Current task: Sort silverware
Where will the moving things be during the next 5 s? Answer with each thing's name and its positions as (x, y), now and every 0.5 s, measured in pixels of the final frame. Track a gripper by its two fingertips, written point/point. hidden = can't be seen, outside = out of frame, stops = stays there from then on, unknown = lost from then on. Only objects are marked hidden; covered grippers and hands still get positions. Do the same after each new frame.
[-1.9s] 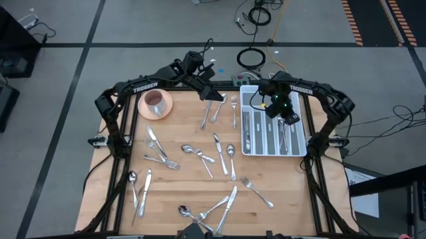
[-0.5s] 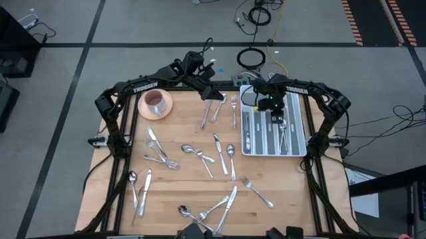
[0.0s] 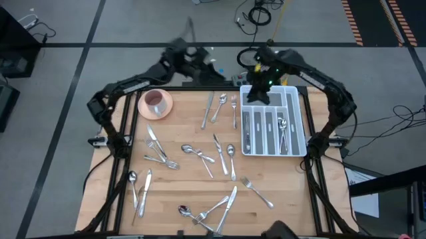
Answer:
silver fork: (162, 162) (162, 162) (162, 162) (162, 162) (162, 162) (162, 162) hidden hidden hidden (189, 142) (220, 106)
robot's left gripper: (224, 77)/(222, 80) (181, 59)/(179, 66) (186, 93)/(185, 97) (172, 133)/(174, 137) (163, 144)/(165, 150) (168, 156)/(167, 162) (170, 158)/(169, 165) (174, 159)/(173, 165) (177, 161)/(177, 161) (196, 131)/(197, 131) (220, 90)/(220, 90)
robot's right gripper: (248, 102)/(247, 98) (291, 119)/(286, 115) (284, 131)/(282, 130) (282, 129)/(279, 128) (281, 129)/(279, 127) (281, 128)/(279, 127) (281, 129)/(279, 127) (281, 129)/(279, 127) (277, 127)/(276, 126) (266, 107)/(266, 106) (280, 92)/(280, 92)

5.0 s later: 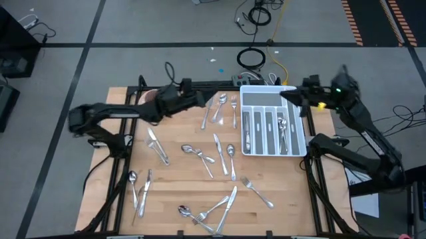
silver fork: (220, 106) (238, 112) (257, 118) (260, 122) (259, 126) (258, 133) (257, 134) stops
robot's left gripper: (220, 90)/(220, 90) (253, 95)/(253, 95) (264, 108)/(264, 108) (263, 111)/(263, 111) (264, 119)/(264, 119) (260, 120)/(260, 120) (259, 122)/(259, 122) (259, 122)/(261, 123) (256, 116)/(259, 116) (265, 110)/(266, 111) (241, 82)/(242, 85)
robot's right gripper: (280, 92)/(280, 92) (290, 92)/(290, 92) (290, 92)/(290, 92) (290, 93)/(290, 93) (289, 94)/(289, 94) (289, 94)/(289, 94) (289, 95)/(289, 95) (289, 95)/(289, 95) (289, 94)/(289, 94) (285, 112)/(285, 112) (280, 116)/(280, 116)

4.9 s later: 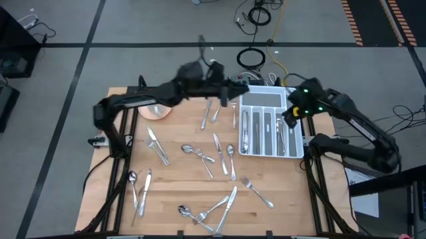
robot's left gripper: (247, 86)/(248, 89) (225, 82)/(227, 85) (214, 86)/(216, 90) (211, 87)/(213, 91) stops
robot's right gripper: (281, 115)/(281, 115) (267, 121)/(267, 121) (263, 124)/(263, 124) (259, 125)/(259, 125) (253, 122)/(253, 122) (258, 125)/(258, 125) (258, 126)/(258, 126) (254, 124)/(254, 124) stops

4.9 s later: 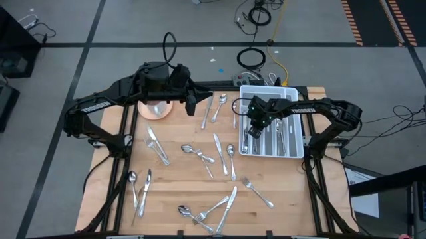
silver fork: (255, 139) (255, 139) (254, 148) (253, 153) (253, 153) (254, 150) (255, 145) (256, 140) stops
white cutlery tray: (270, 121) (270, 121) (269, 131) (269, 137) (269, 137) (269, 134) (270, 129) (271, 123) stops
silver table knife: (245, 133) (245, 133) (243, 142) (242, 147) (242, 147) (243, 144) (244, 140) (246, 135) stops
silver spoon: (280, 135) hidden (279, 152) (279, 152) (279, 152) (279, 149) (280, 143) (281, 137) stops
robot's left gripper: (210, 88)/(212, 93) (208, 91)/(210, 95) (203, 94)/(206, 98) (203, 96)/(205, 101) (202, 97)/(204, 102) (202, 97)/(204, 102) (202, 97)/(204, 102) (202, 97)/(204, 102) (202, 97)/(204, 102) (202, 99)/(204, 104) (197, 104)/(199, 109)
robot's right gripper: (254, 127)/(254, 127) (262, 132)/(262, 132) (265, 169)/(266, 165) (264, 158)/(265, 157) (263, 176)/(263, 176) (271, 171)/(271, 171) (273, 163)/(273, 163) (280, 157)/(280, 157) (274, 164)/(274, 164) (257, 190)/(257, 187) (243, 174)/(243, 166)

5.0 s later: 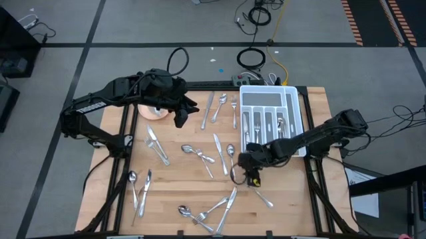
silver fork: (257, 192) (257, 195) (258, 197) (258, 200) (258, 176) (259, 151) (259, 132) stops
robot's right gripper: (243, 174)/(243, 166) (241, 176)/(240, 168) (242, 183)/(239, 175) (245, 182)/(245, 181) (240, 171)/(240, 171) (250, 135)/(250, 135) (257, 112)/(257, 112) (257, 121)/(257, 121) (255, 115)/(255, 115) (256, 118)/(257, 115) (254, 106)/(256, 99)

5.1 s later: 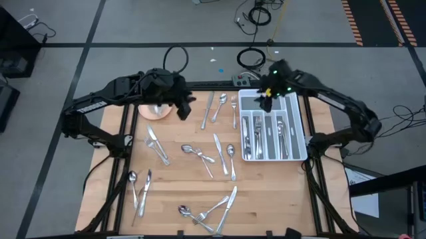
silver table knife: (208, 110) (208, 110) (208, 110) (208, 111) (207, 114) (207, 116) (206, 118) (206, 118) (206, 118) (205, 118) (200, 122)
robot's left gripper: (193, 92)/(196, 96) (198, 87)/(202, 89) (203, 109)/(207, 111) (204, 119)/(208, 121) (204, 122)/(205, 122) (199, 122)/(199, 122) (204, 121)/(206, 122) (203, 114)/(208, 117) (202, 122)/(207, 124) (201, 127)/(202, 127) (195, 126)/(196, 126)
robot's right gripper: (254, 100)/(257, 92) (276, 89)/(280, 81) (282, 93)/(286, 85) (283, 96)/(287, 88) (283, 96)/(287, 88) (283, 97)/(287, 89) (283, 101)/(287, 92) stops

